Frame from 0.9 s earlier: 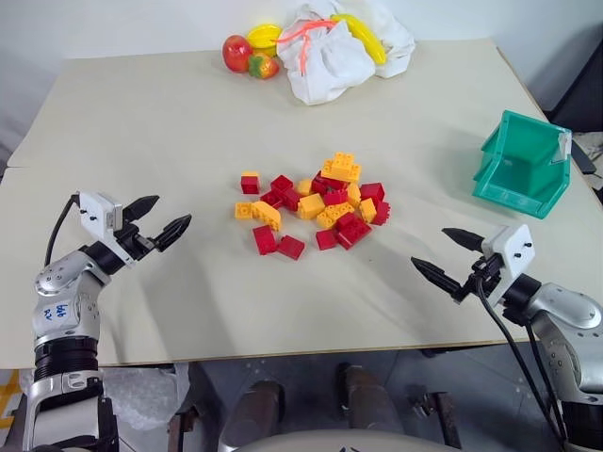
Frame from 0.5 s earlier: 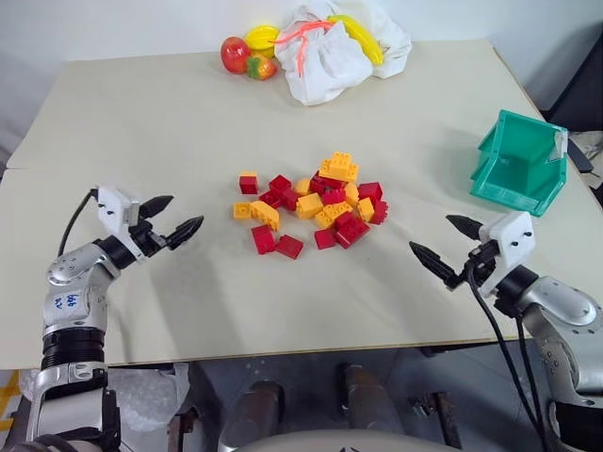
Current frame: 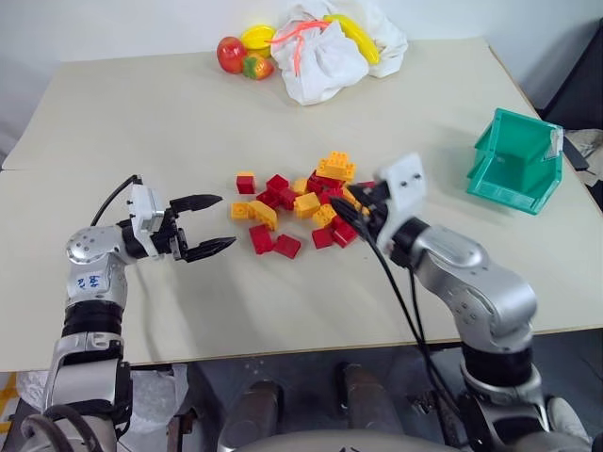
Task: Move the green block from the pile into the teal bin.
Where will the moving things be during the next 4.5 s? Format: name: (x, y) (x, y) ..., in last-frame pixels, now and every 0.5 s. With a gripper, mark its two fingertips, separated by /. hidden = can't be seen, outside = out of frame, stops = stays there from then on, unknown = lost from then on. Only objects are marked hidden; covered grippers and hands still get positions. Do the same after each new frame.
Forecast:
green block: hidden hidden (318, 174) (327, 175) (332, 175) (330, 174) (321, 174) (318, 158) (409, 142) (524, 137)
large stepped yellow block: (335, 167) (335, 138) (335, 109) (349, 101) (356, 102) (352, 100) (342, 100) (342, 100) (353, 100) (361, 101)
small red block: (330, 182) (341, 158) (352, 134) (370, 124) (377, 125) hidden (360, 122) hidden (382, 123) (383, 124)
small yellow block: (349, 193) (355, 181) (361, 169) (376, 164) (383, 164) hidden (370, 162) hidden (387, 163) (388, 163)
small red block: (316, 185) (308, 182) (300, 179) (307, 179) (312, 179) (311, 178) (301, 178) (292, 164) (296, 155) (302, 154)
small yellow block: (301, 186) (292, 186) (284, 185) (291, 184) (296, 184) (294, 184) (285, 184) (280, 180) (286, 176) hidden
small red block: hidden hidden (334, 156) (343, 157) (349, 157) (346, 156) hidden (339, 156) (346, 157) (351, 158)
small red block: (318, 177) (320, 171) (323, 165) (334, 164) (340, 164) (337, 163) (324, 162) (320, 164) (330, 164) (336, 164)
small red block: (277, 185) (269, 185) (261, 185) (268, 183) (273, 183) (270, 183) (262, 183) (251, 182) hidden (260, 179)
left gripper: (223, 199)/(236, 239) (226, 192)/(242, 233) (230, 186)/(247, 227) (232, 186)/(250, 225) (235, 186)/(252, 226) (246, 188)/(261, 228) (244, 194)/(261, 234) (245, 193)/(263, 232) (287, 187)/(302, 228) (328, 169)/(342, 212)
right gripper: (346, 186)/(329, 198) (345, 178)/(332, 191) (343, 169)/(336, 185) (399, 174)/(388, 188) (440, 160)/(410, 191) (367, 154)/(339, 179) (329, 156)/(309, 181) (325, 149)/(310, 169) (418, 138)/(400, 155) (516, 130)/(490, 143)

